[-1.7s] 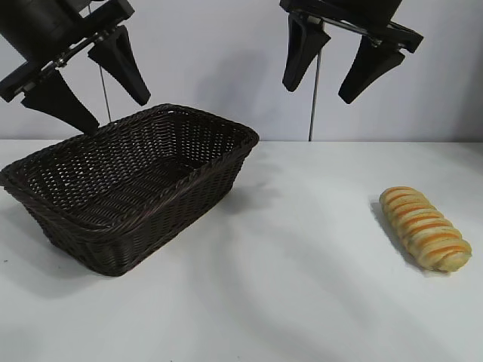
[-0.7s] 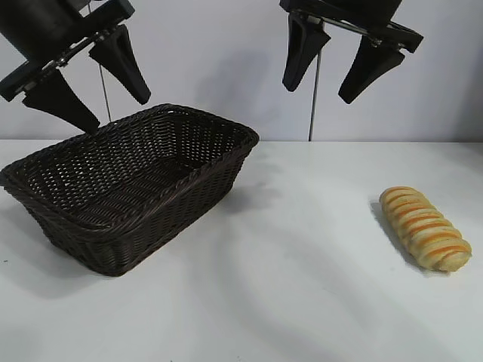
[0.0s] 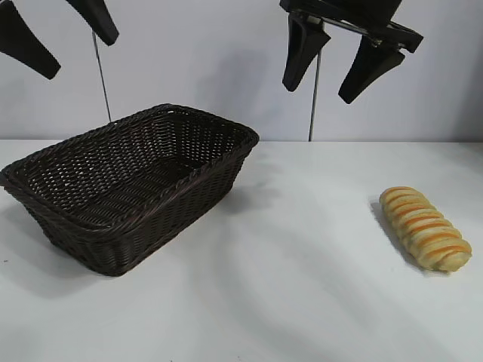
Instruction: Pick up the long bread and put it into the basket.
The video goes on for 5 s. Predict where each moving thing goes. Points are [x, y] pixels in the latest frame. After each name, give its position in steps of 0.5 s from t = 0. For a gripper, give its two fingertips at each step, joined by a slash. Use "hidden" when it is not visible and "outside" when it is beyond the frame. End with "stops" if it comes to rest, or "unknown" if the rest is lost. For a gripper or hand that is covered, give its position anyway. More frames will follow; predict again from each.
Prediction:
dark wicker basket: [130, 187] [130, 187] [130, 187] [130, 187] [130, 187] [130, 187] [134, 188] [144, 187] [155, 173] [159, 161] [159, 151]
left gripper: [54, 75]/[114, 41] [2, 103]/[62, 89] [0, 155]/[57, 130] [0, 184]/[59, 154] [10, 217]/[69, 179] [25, 239]/[77, 200] [39, 238]/[71, 211] [53, 226]/[61, 212] [54, 201]/[64, 189] [50, 183]/[62, 174] [50, 156]/[62, 149]

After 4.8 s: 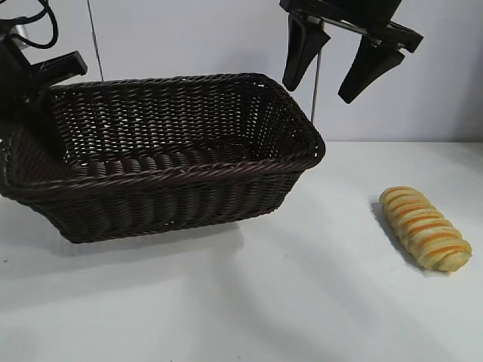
dark wicker basket: [160, 156] [157, 145] [159, 154] [171, 176] [175, 191] [178, 204] stops
left gripper: [51, 163]/[63, 156] [50, 145]/[61, 138] [57, 151]/[69, 144] [81, 173]/[92, 167] [88, 188]/[99, 181] [90, 192]/[104, 183] [73, 154]/[102, 139] [56, 116]/[101, 94] [59, 99]/[112, 72] [92, 113]/[144, 83] [96, 131]/[148, 100]

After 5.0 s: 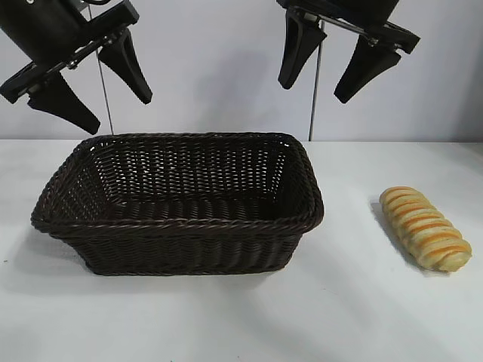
long striped bread: [425, 228] [425, 228] [425, 228] [425, 228] [425, 228] [425, 228] [424, 220] [418, 184] [413, 147] [391, 110] [332, 108]
right gripper: [285, 87]/[341, 100] [322, 96]/[380, 99] [376, 97]/[434, 95] [390, 119]/[448, 116] [392, 159]/[450, 153] [394, 200]/[451, 193] [394, 222]/[449, 213] [394, 184]/[439, 175] [393, 146]/[428, 137] [373, 108]/[405, 100] [312, 106]/[345, 98]

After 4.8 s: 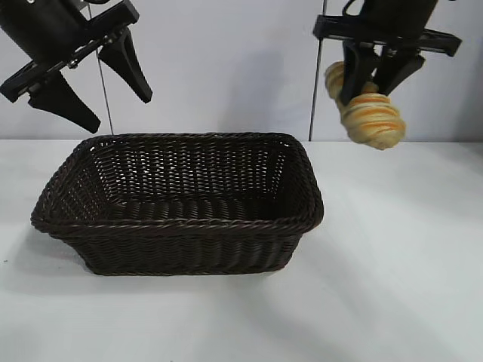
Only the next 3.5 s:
long striped bread: [365, 106] [261, 111] [229, 155] [225, 191] [219, 197] stops
right gripper: [345, 103]/[377, 96] [243, 111]/[276, 102] [214, 154]/[244, 145] [202, 166]/[253, 159] [223, 113]/[277, 111] [270, 76]/[322, 85] [274, 69]/[325, 80] [274, 68]/[325, 79]

